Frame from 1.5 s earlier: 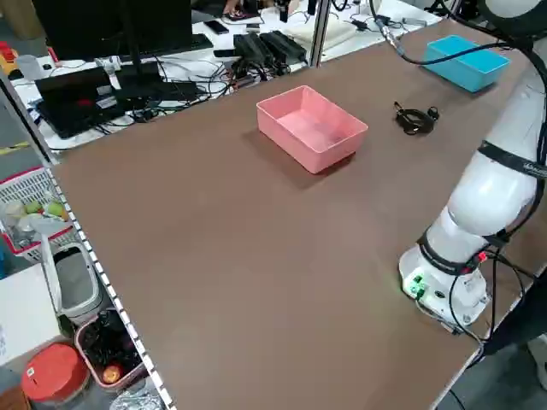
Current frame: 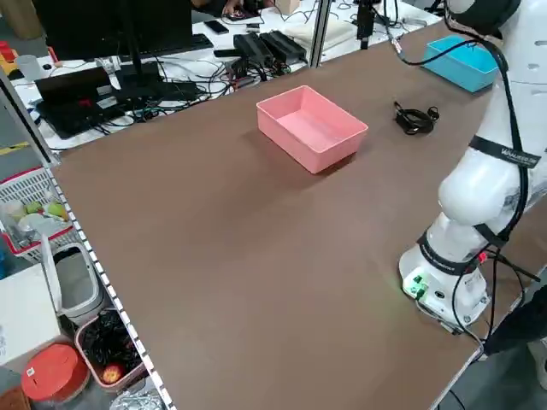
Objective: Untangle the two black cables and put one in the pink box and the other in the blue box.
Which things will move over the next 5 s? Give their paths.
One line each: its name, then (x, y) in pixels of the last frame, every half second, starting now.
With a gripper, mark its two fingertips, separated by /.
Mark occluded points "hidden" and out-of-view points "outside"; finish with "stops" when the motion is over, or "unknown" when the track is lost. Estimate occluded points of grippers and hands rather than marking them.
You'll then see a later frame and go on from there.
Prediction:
coiled black cable: (416, 120) (416, 120) (416, 120) (416, 120) (416, 120) (415, 120) (419, 107) (423, 91) (425, 84) (428, 79) (433, 70)
black robot gripper: (360, 44)/(365, 50) (372, 64)/(385, 71) (385, 85)/(405, 92) (389, 95)/(409, 102) (390, 103)/(409, 109) (392, 110)/(409, 116) (399, 97)/(412, 102) (408, 78)/(415, 82) (413, 70)/(417, 73) (415, 65)/(420, 68) (420, 56)/(424, 59)

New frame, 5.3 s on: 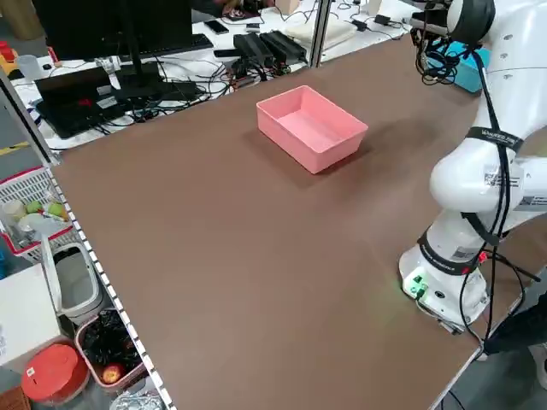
coiled black cable: (436, 65) (435, 63) (431, 63) (422, 63) (414, 64) (369, 74) (330, 87) (319, 118) (312, 129) (309, 133) (309, 133)
black robot gripper: (422, 50)/(426, 53) (421, 49)/(425, 51) (417, 48)/(422, 51) (409, 49)/(413, 52) (401, 50)/(405, 53) (355, 59)/(359, 62) (316, 73)/(321, 76) (308, 105)/(313, 107) (309, 87)/(320, 91) (312, 59)/(329, 64) (313, 36)/(328, 41)

